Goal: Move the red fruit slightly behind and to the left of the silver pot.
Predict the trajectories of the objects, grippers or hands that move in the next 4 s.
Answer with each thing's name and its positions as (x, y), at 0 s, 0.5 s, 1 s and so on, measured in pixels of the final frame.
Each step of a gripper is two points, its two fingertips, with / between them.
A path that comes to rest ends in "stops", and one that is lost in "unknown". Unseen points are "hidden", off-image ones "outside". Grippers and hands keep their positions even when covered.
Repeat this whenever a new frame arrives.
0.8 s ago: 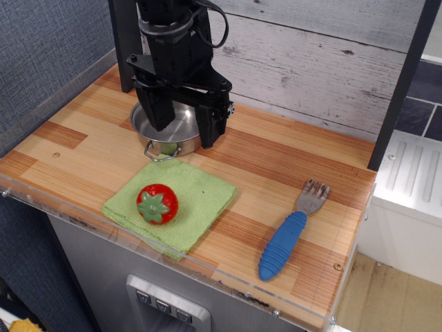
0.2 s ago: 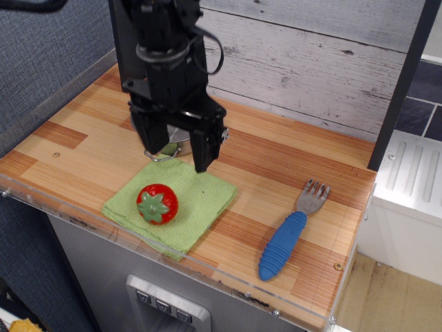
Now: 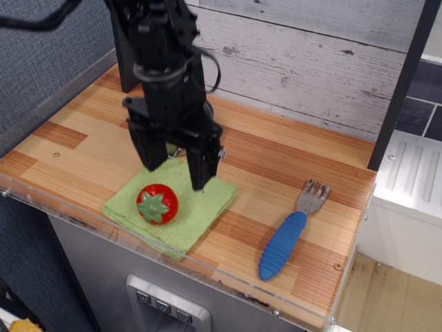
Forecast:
red toy strawberry: (157, 204) (161, 205) (169, 208) (132, 146) (46, 125) (39, 139) (47, 146) (79, 140) (110, 133)
black robot gripper: (152, 169)/(198, 189) (145, 189)/(190, 212) (151, 204)/(187, 225) (118, 144)/(153, 162) (30, 123)/(64, 136) (22, 138)/(54, 150) (34, 142)/(67, 154) (79, 129)/(117, 143) (123, 117)/(166, 132)

